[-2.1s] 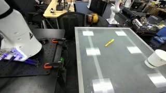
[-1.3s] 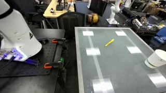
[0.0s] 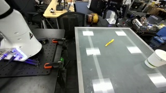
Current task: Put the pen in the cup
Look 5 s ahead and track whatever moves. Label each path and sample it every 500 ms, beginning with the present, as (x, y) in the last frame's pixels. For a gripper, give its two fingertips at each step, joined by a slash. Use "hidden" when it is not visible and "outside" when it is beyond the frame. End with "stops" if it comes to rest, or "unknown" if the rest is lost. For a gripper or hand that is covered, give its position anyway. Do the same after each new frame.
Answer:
yellow pen: (110, 43) (110, 43) (110, 43) (110, 43) (110, 43) (110, 43) (110, 43) (110, 43) (108, 39) (113, 37) (121, 34)
gripper: (116, 23)/(105, 19) (114, 32)/(104, 27) (112, 36)/(103, 31) (113, 37)/(103, 32) (117, 39)/(108, 34) (119, 41)/(110, 37) (116, 42)/(110, 39) (113, 42)/(111, 41) (110, 39)/(109, 38) (117, 36)/(115, 35) (127, 34)/(125, 33)

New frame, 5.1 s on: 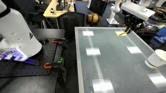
yellow pen: (123, 33) (123, 34) (131, 34) (143, 34) (152, 34) (158, 35) (163, 37) (164, 44) hidden hidden hidden
gripper: (128, 33)/(126, 32) (127, 34)/(125, 33) (135, 34)/(133, 33) (150, 33)/(148, 32) (158, 32)/(156, 31) outside outside outside outside outside outside

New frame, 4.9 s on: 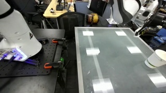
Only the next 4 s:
yellow pen: hidden (165, 51) (165, 53) (164, 53) (164, 53) (164, 53) (163, 54) (164, 59) hidden

